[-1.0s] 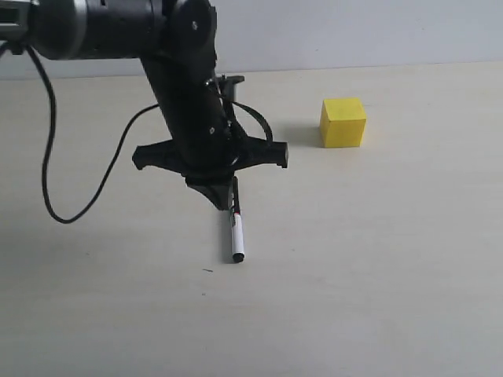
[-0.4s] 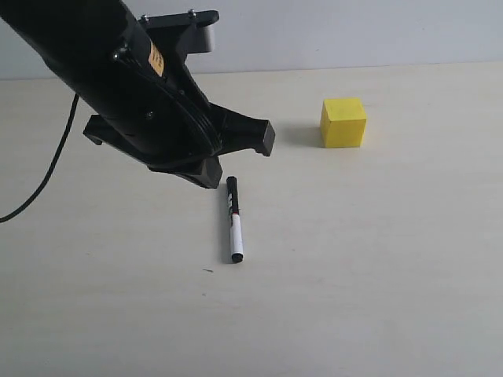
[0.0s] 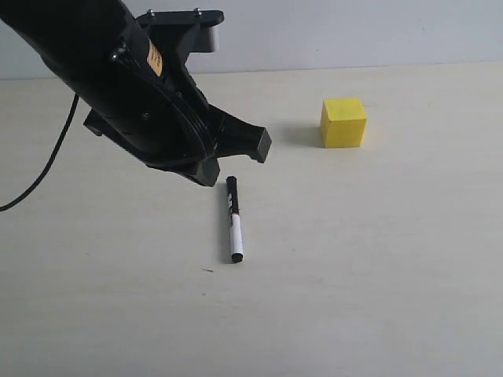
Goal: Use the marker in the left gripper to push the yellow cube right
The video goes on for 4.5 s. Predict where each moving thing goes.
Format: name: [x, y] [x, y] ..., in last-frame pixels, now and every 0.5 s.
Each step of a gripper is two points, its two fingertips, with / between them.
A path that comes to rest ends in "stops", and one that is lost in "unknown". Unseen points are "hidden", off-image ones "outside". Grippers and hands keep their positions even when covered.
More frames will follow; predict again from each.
robot's left gripper: [211, 179]/[212, 179] [183, 146]/[184, 146] [39, 148]/[39, 149] outside outside stops

